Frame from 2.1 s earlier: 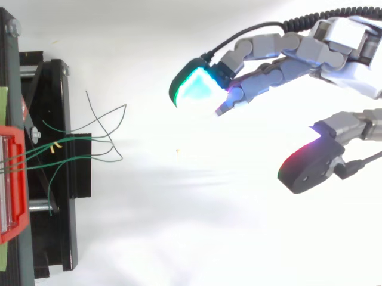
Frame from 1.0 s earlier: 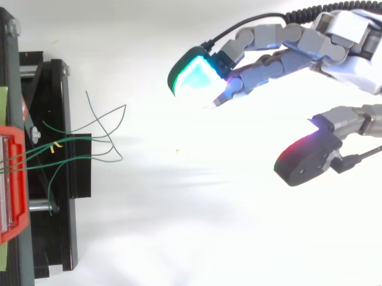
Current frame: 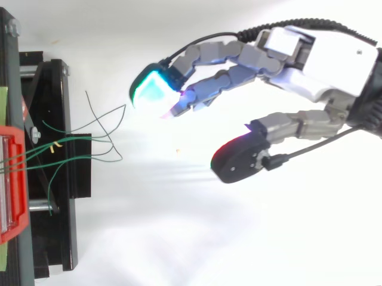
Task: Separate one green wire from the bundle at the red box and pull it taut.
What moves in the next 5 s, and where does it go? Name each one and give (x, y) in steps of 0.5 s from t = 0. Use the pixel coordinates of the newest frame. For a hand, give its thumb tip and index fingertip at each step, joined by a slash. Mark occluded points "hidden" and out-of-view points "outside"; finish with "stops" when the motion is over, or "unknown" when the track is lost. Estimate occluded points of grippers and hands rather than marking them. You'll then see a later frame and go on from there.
green wire with yellow tag: (75, 143) (75, 143) (75, 143) (75, 143) (75, 144) (75, 144) (77, 144) (81, 144) (87, 142) (93, 140) (92, 138)
plain green wire: (84, 136) (84, 136) (84, 136) (84, 136) (85, 137) (85, 138) (87, 139) (90, 139) (94, 135) (97, 130) (96, 129)
plain green wire: (85, 156) (85, 156) (85, 156) (85, 156) (85, 156) (85, 157) (86, 158) (89, 161) (95, 167) (102, 173) (99, 172)
robot hand with glowing fingertips: (212, 166)/(137, 109) (160, 173)/(100, 120) (109, 180)/(64, 131) (77, 184)/(44, 141) (75, 186)/(48, 150) (73, 187)/(53, 160) (69, 191)/(57, 170) (62, 192)/(60, 177) (57, 194)/(60, 181) (53, 196)/(59, 184) (61, 181)/(72, 179)

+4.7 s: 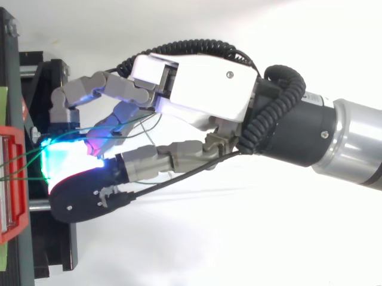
green wire with yellow tag: (95, 139) (90, 136) (91, 137) (91, 138) (92, 139) (93, 142) (88, 137) (88, 132) (90, 139) (92, 145) (93, 146)
plain green wire: (98, 127) (94, 129) (95, 132) (96, 133) (97, 134) (98, 138) (93, 131) (91, 126) stops
plain green wire: (104, 175) (95, 170) (98, 172) (98, 177) (98, 182) (101, 185) (89, 178) (85, 175) (85, 179) (85, 183) (83, 183)
robot hand with glowing fingertips: (51, 197)/(59, 185) (67, 171)/(80, 174) (66, 187)/(73, 179) (63, 181)/(74, 180) (60, 176)/(74, 180) (70, 193)/(78, 185) (67, 163)/(72, 169) (64, 152)/(72, 161) (50, 168)/(62, 171) (36, 183)/(52, 182) (32, 178)/(51, 183)

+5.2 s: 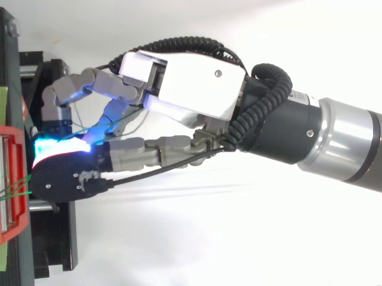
green wire with yellow tag: (93, 145) (91, 139) (92, 139) (94, 138) (94, 134) (96, 128) (97, 125) (97, 125) (97, 124) (98, 126) (99, 130)
plain green wire: (91, 126) (91, 123) (93, 123) (94, 122) (94, 116) (98, 111) (101, 117) (104, 127) (107, 137) (108, 144) (106, 147)
robot hand with glowing fingertips: (32, 174)/(51, 182) (42, 184)/(57, 178) (57, 205)/(64, 178) (37, 167)/(62, 176) (43, 177)/(64, 171) (46, 165)/(70, 164) (49, 149)/(77, 158) (58, 134)/(86, 147) (67, 120)/(95, 136) (75, 116)/(102, 132) (79, 126)/(105, 137)

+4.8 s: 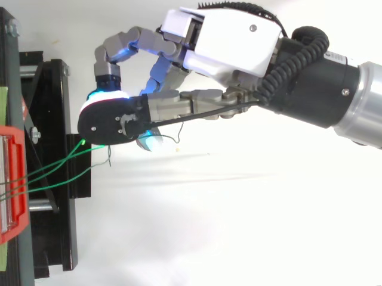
green wire with yellow tag: (98, 129) (99, 132) (101, 136) (102, 138) (102, 138) (104, 138) (104, 137) (103, 138) (106, 142) (114, 140) (122, 132)
plain green wire: (106, 145) (105, 149) (106, 151) (107, 153) (105, 156) (106, 158) (108, 158) (108, 158) (109, 162) (113, 156) (96, 159)
plain green wire: (78, 176) (79, 177) (81, 179) (81, 180) (79, 178) (81, 179) (81, 178) (79, 177) (79, 178) (75, 168) (64, 149)
robot hand with glowing fingertips: (79, 122)/(104, 135) (79, 131)/(106, 139) (80, 140)/(107, 143) (81, 143)/(107, 145) (82, 146)/(108, 146) (85, 154)/(109, 147) (86, 157)/(109, 147) (85, 156)/(108, 149) (92, 162)/(112, 153) (111, 158)/(131, 147) (134, 137)/(153, 127)

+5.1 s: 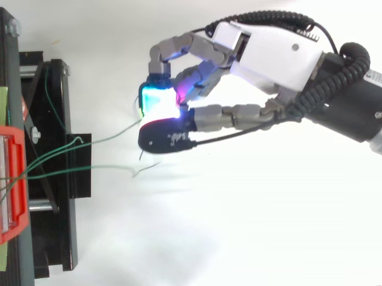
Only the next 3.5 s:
green wire with yellow tag: (124, 132) (131, 99) (124, 163) (119, 198) (116, 204) stops
plain green wire: (87, 168) (75, 147) (79, 191) (79, 211) stops
plain green wire: (60, 146) (64, 143) (70, 157) (66, 162) stops
robot hand with glowing fingertips: (139, 135)/(157, 125) (155, 97)/(176, 89) (142, 170)/(156, 158) (134, 210)/(144, 194) (133, 217)/(142, 200) stops

